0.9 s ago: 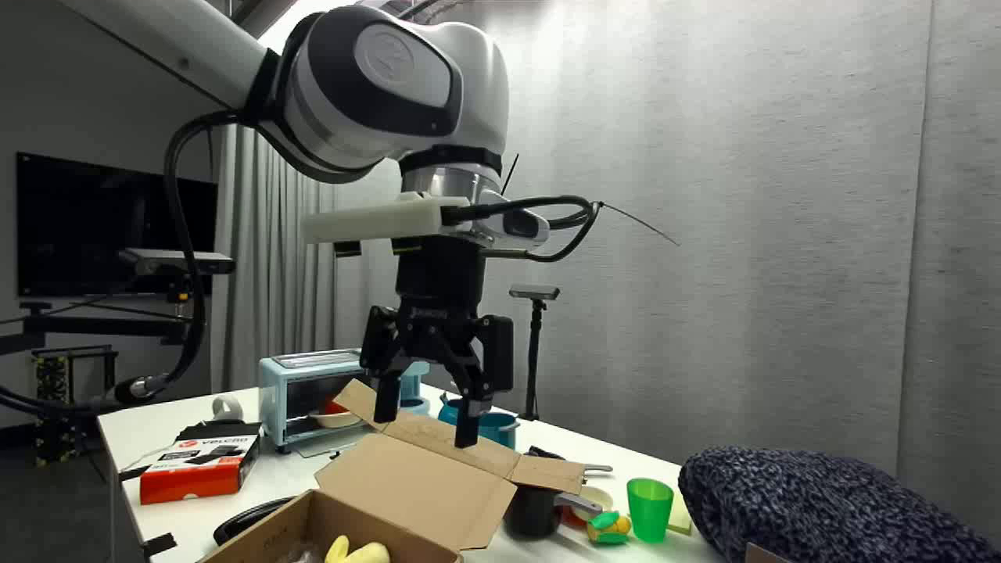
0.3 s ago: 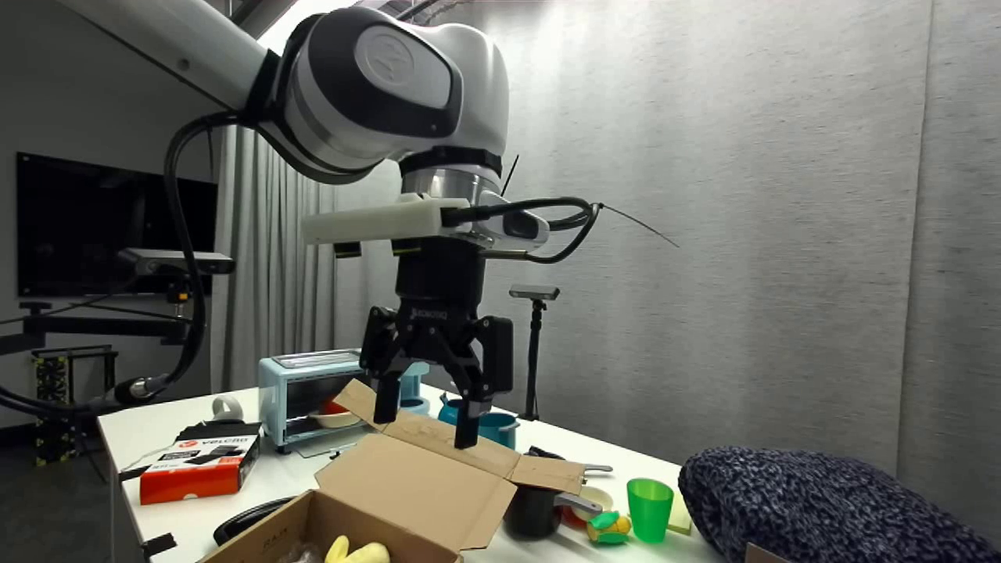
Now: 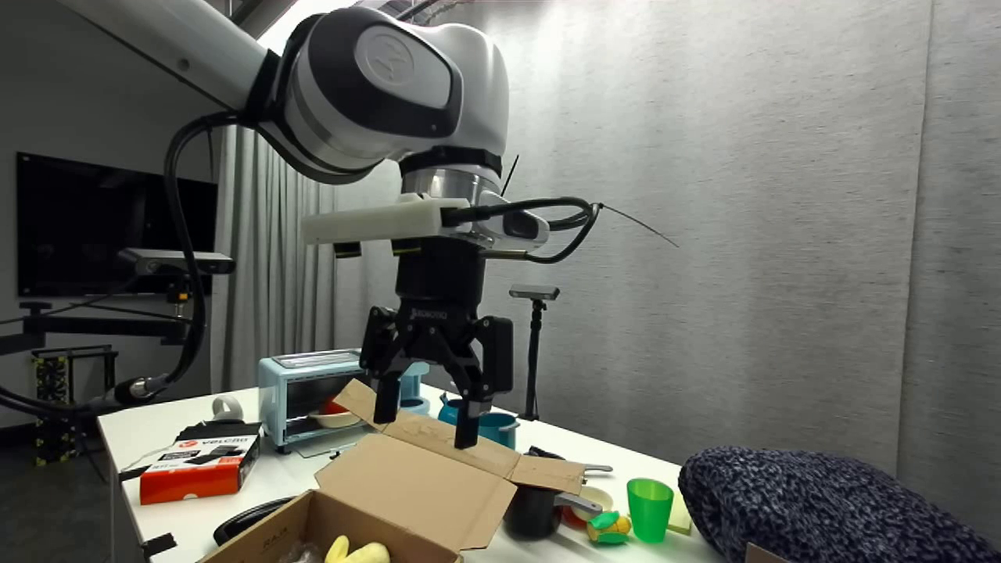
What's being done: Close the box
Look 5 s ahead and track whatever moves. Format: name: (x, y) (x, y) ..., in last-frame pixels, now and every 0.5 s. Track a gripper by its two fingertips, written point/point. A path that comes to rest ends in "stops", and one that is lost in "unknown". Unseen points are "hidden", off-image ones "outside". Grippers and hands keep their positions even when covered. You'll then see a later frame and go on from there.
gripper: (464, 445)/(389, 424) (470, 433)/(408, 409) (485, 414)/(440, 392) (486, 415)/(441, 392) (515, 390)/(473, 373) (502, 404)/(470, 384) (512, 411)/(487, 400) (502, 433)/(485, 426) (509, 443)/(493, 435) (497, 449)/(482, 440) (489, 453)/(470, 444)

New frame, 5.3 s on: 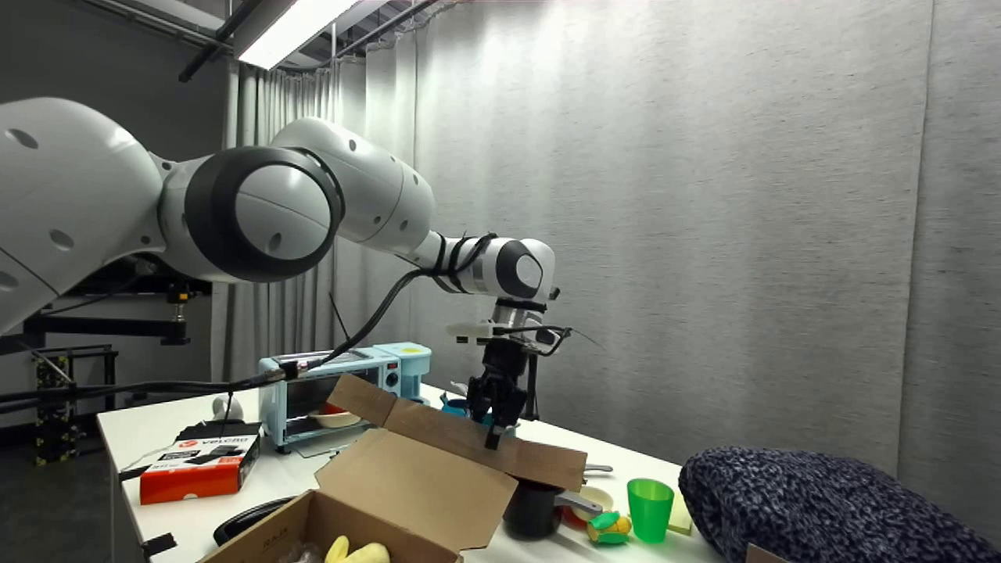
brown cardboard box: (399, 494) (399, 477) (399, 460) (399, 449) (400, 450) (421, 459) (445, 471) (469, 484) (474, 490) (483, 519) (483, 521)
gripper: (491, 449)/(474, 441) (484, 428)/(481, 426) (473, 381)/(471, 380) (475, 370)/(473, 369) (483, 386)/(481, 386) (500, 392)/(498, 391) (538, 385)/(536, 385) (532, 394)/(530, 394) (540, 387)/(507, 386) (549, 348)/(492, 348) (530, 335)/(477, 329)

